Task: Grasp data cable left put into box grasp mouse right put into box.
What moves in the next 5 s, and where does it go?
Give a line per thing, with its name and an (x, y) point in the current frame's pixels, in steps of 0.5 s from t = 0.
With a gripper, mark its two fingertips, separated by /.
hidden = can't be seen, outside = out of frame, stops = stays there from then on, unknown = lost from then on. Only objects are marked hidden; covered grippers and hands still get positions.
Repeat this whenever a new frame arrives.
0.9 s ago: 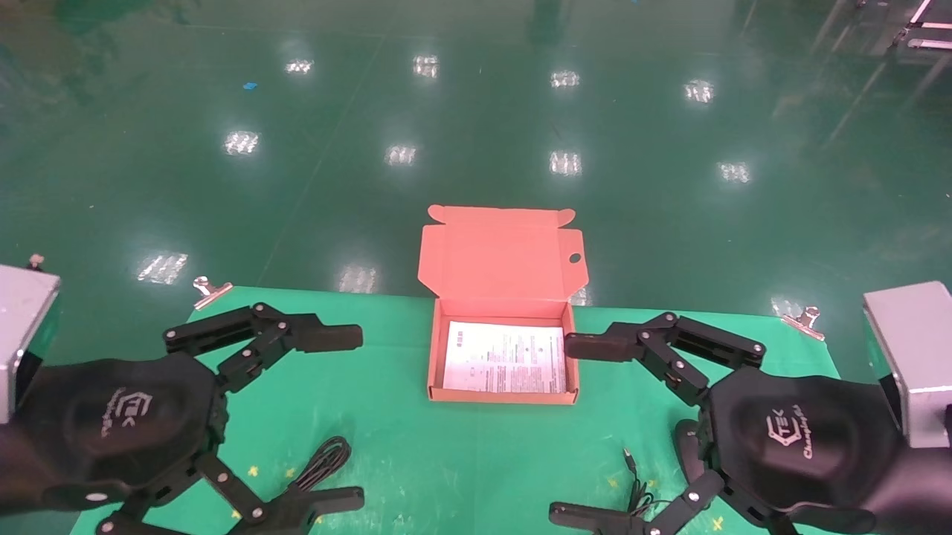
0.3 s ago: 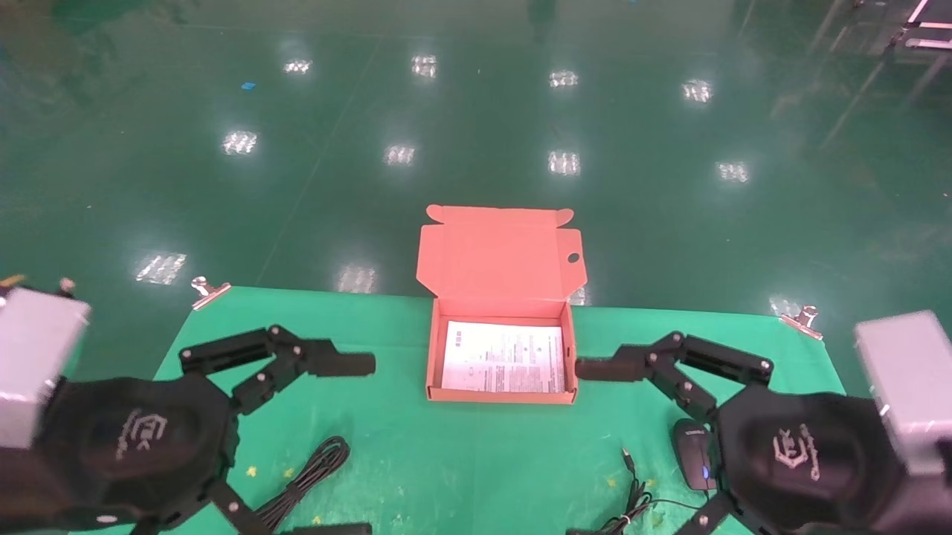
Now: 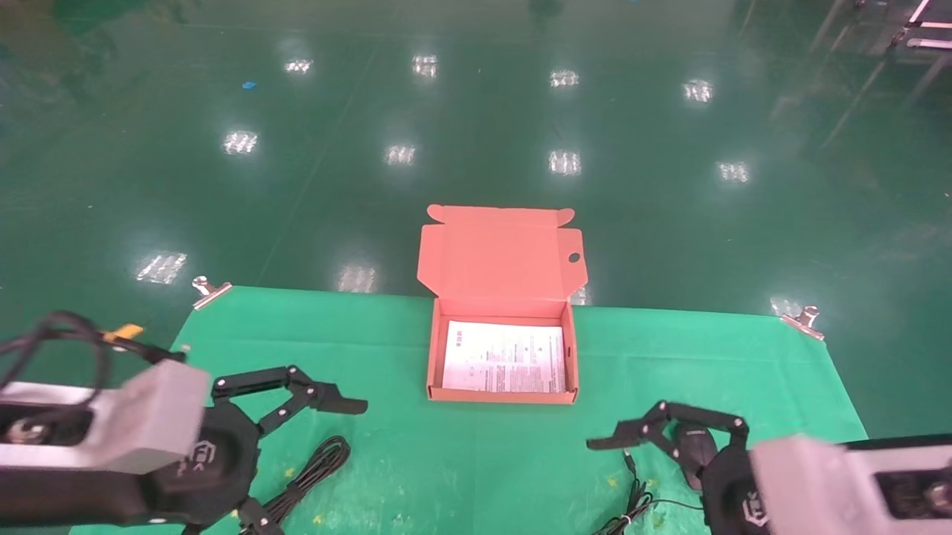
bundled black data cable: (296, 487) (296, 487) (296, 487) (296, 487) (296, 487) (296, 486) (296, 484) (296, 481) (276, 416) (286, 321) (324, 208)
black wired mouse: (695, 455) (695, 455) (695, 455) (695, 455) (695, 455) (695, 455) (695, 455) (695, 455) (699, 428) (652, 344) (546, 218)
robot's left gripper: outside/(362, 425) outside/(329, 460) (299, 534)/(299, 466) (303, 519)/(291, 462) (301, 512)/(285, 459) (299, 513)/(284, 463) (300, 506)/(289, 470) (299, 495)/(295, 481) (276, 441)/(275, 433) (298, 297)/(297, 289) (328, 213)/(327, 206)
robot's right gripper: outside/(604, 459) outside/(659, 492) outside/(668, 496) outside/(650, 487) outside/(627, 487) outside/(622, 489) (652, 532)/(624, 496) (641, 520)/(631, 506) (664, 454)/(663, 449) (644, 240)/(644, 236) (531, 147)/(531, 143)

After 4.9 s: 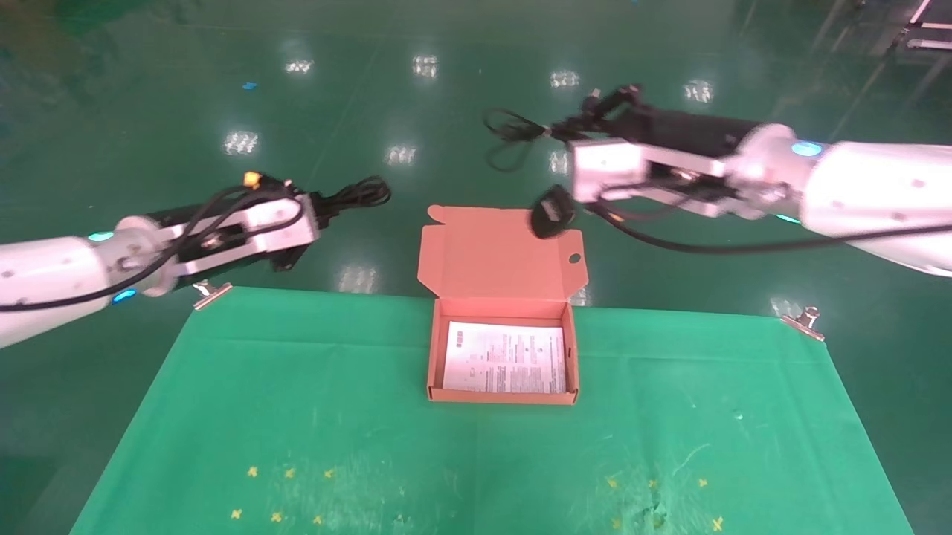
bundled black data cable: (327, 207) (310, 216) (294, 225) (277, 235) (277, 235) (360, 267) (452, 285) (477, 303) (501, 320) (509, 335) (514, 348)
black wired mouse: (552, 210) (522, 250) (491, 291) (461, 331) (473, 345) (492, 355) stops
robot's left gripper: (326, 222)/(324, 215) (325, 208)/(323, 201) (294, 238)/(292, 231) (276, 248)/(275, 241) (292, 254)/(290, 247) (379, 284)/(379, 278) (456, 304)/(457, 298) (495, 328)/(496, 322) (499, 338)/(501, 330) (476, 312)/(477, 293) (456, 292)/(447, 248)
robot's right gripper: (550, 153)/(550, 149) (488, 155)/(488, 151) (485, 204)/(485, 201) (471, 262)/(471, 259) (491, 291)/(491, 288) (525, 287)/(528, 272) (605, 272)/(615, 234) (639, 282)/(660, 228) (641, 286)/(664, 228) (637, 276)/(659, 217) (625, 286)/(645, 225)

